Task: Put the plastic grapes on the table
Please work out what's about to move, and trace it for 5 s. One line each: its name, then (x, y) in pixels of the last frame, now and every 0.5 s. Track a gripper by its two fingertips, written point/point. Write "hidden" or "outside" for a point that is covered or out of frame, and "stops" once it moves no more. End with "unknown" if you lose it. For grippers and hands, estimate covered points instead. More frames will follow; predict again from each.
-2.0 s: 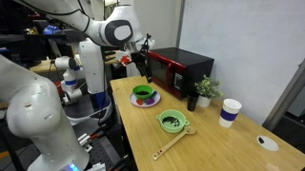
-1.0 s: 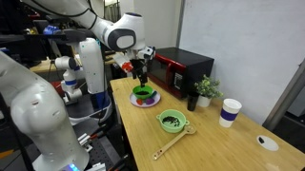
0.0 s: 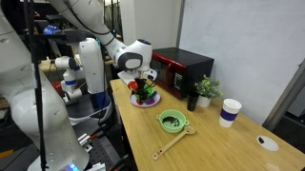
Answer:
gripper: (142, 103)/(134, 95) (142, 104)/(134, 96) (142, 104)/(134, 96) (143, 105)/(136, 97) (146, 104)/(138, 96) (147, 104)/(140, 97) (150, 107)/(142, 100) (151, 107)/(144, 101) (151, 106)/(144, 99) stops

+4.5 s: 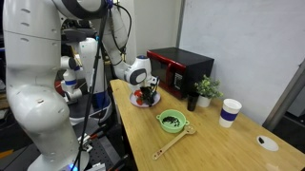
purple plastic grapes: (149, 101) (149, 101) (149, 101) (149, 101) (149, 101) (149, 101) (149, 100) (149, 99) (149, 98) (150, 95) (151, 93)
gripper: (151, 106)/(145, 99) (151, 104)/(145, 98) (151, 103)/(146, 97) (148, 102)/(143, 94) (148, 103)/(143, 96) (150, 104)/(145, 97) (151, 103)/(146, 97) (151, 101)/(148, 97) (151, 101)/(148, 97) (152, 98)/(149, 95) (154, 94)/(150, 91)

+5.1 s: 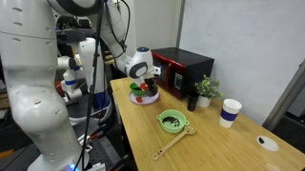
purple plastic grapes: (152, 93) (163, 98) (176, 108) (186, 124) (195, 140) (198, 154) (196, 156) (191, 155) (188, 157) (187, 159) (187, 159)
gripper: (154, 94)/(151, 91) (165, 100)/(161, 97) (178, 109)/(174, 106) (189, 123)/(184, 119) (197, 141)/(192, 135) (200, 157)/(195, 150) (197, 159)/(194, 151) (190, 157)/(187, 150) (189, 159)/(185, 148) (192, 155)/(186, 141) (187, 120)/(179, 110)

